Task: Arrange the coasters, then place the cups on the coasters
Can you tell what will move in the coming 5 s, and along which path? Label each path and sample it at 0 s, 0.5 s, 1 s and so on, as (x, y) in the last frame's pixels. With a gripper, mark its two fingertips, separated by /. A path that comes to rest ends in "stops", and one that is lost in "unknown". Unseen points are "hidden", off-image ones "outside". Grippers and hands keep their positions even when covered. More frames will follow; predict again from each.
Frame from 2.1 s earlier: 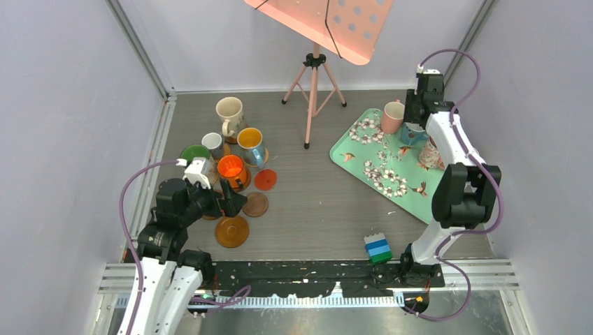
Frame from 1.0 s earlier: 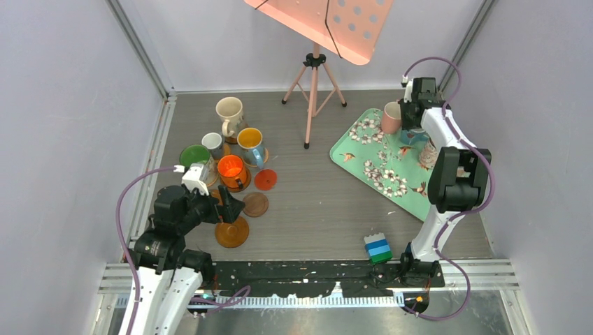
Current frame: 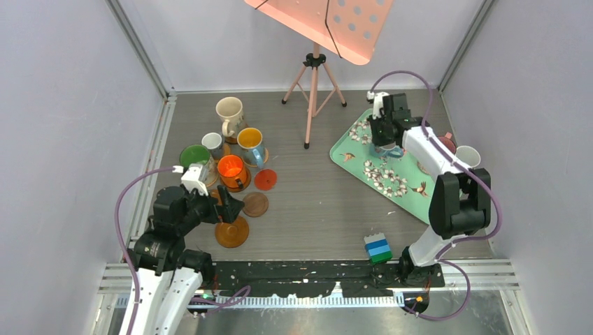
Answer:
blue mug with white interior: (386, 148) (346, 156) (305, 163) (264, 171) stops
robot's left gripper: (218, 199)/(243, 202) (207, 198)/(234, 199) (202, 200)/(230, 199) stops
robot's right gripper: (375, 141)/(375, 141) (336, 152)/(336, 152) (280, 173)/(280, 172) (262, 177)/(262, 177) (260, 178)/(260, 178) (259, 178)/(259, 178) (258, 177)/(258, 177) (258, 176)/(258, 176) (260, 174)/(260, 174) (256, 173)/(257, 173) (255, 175)/(255, 175)

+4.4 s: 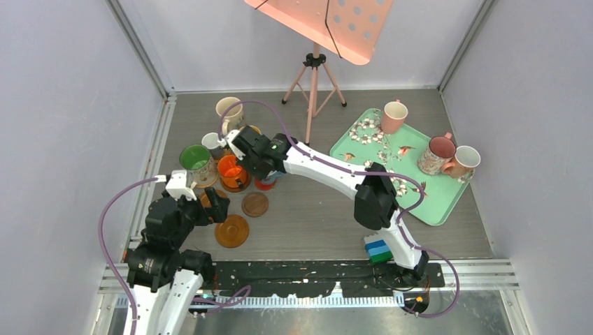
patterned mug with dark pink interior: (437, 155) (437, 155) (437, 155) (437, 155) (437, 155) (437, 155) (437, 155) (437, 155) (434, 155) (400, 149) (349, 181)
robot's right gripper: (258, 173)/(258, 173) (255, 175)/(255, 174) (256, 176)/(257, 175) (252, 175)/(257, 167) (277, 161)/(288, 153) (366, 153)/(379, 152) (422, 135)/(439, 138) (424, 143)/(438, 146) (425, 145)/(426, 145) (395, 131)/(397, 131) (344, 172)/(346, 171)

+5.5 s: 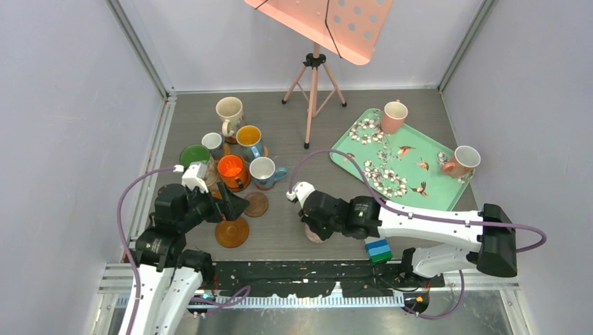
patterned mug with dark pink interior: (317, 226) (310, 229) (310, 229) (310, 229) (309, 229) (294, 235) (254, 212) (237, 208) (220, 203) (210, 199) (208, 198)
robot's left gripper: (226, 202)/(248, 201) (242, 209)/(258, 208) (264, 212)/(278, 216) (288, 213)/(301, 217) (293, 220)/(302, 223) (280, 224)/(281, 224) (232, 208)/(233, 208) (195, 214)/(195, 213) (187, 211)/(187, 210) (192, 204)/(193, 203) (191, 203)/(192, 202)
robot's right gripper: (313, 227)/(314, 226) (299, 236)/(303, 229) (317, 205)/(326, 197) (355, 193)/(366, 188) (358, 200)/(371, 195) (354, 203)/(377, 194) (352, 205)/(379, 195) (354, 205)/(381, 196) (357, 206)/(384, 197) (360, 206)/(387, 197) (363, 205)/(390, 196)

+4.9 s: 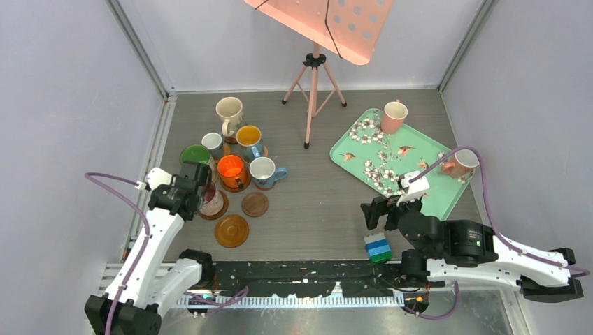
robot's left gripper: (191, 203)/(191, 202) (192, 203)/(192, 202) (192, 201)/(193, 201) (190, 201)/(194, 195) (180, 201)/(186, 191) (192, 189)/(216, 175) (207, 195)/(233, 196) (195, 197)/(224, 196) (194, 198)/(223, 197) stops
robot's right gripper: (362, 205)/(389, 197) (365, 204)/(392, 196) (365, 204)/(392, 196) (366, 204)/(393, 196) (362, 204)/(390, 196) (367, 177)/(397, 173) (389, 142)/(404, 147) (409, 106)/(420, 116) (402, 111)/(411, 120) (403, 117)/(405, 119) (405, 122)/(406, 123)

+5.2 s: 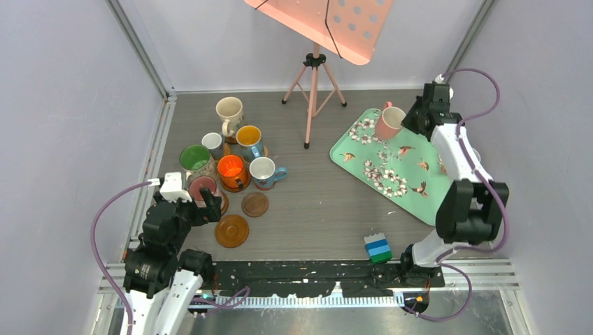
light pink mug with cream interior: (389, 122) (339, 171) (299, 214) (257, 218) (248, 208) (249, 199) stops
robot's left gripper: (190, 199)/(219, 196) (188, 199)/(218, 196) (183, 202)/(214, 198) (175, 204)/(206, 197) stops
robot's right gripper: (403, 124)/(405, 125) (351, 168)/(353, 168) (312, 204)/(313, 203) (263, 208)/(264, 207) (253, 198)/(254, 197) (262, 184)/(263, 183) (262, 188)/(263, 187) (260, 187)/(262, 186) (260, 185)/(262, 184) (260, 184)/(261, 183) (255, 185)/(261, 181)

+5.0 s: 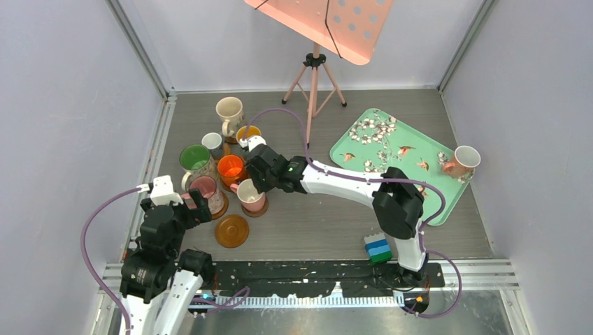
salmon mug with white interior: (462, 162) (462, 162) (462, 162) (462, 162) (462, 162) (460, 162) (454, 163) (424, 162) (389, 160) (387, 161) (365, 157)
robot's right gripper: (255, 185)/(261, 181) (268, 165)/(278, 162) (353, 148)/(365, 149) (434, 141)/(452, 147) (454, 146)/(470, 151) (449, 151)/(458, 155) (452, 150)/(453, 151) (422, 147)/(423, 147) (380, 150)/(380, 150) (378, 152)/(378, 152) (361, 151)/(361, 151)

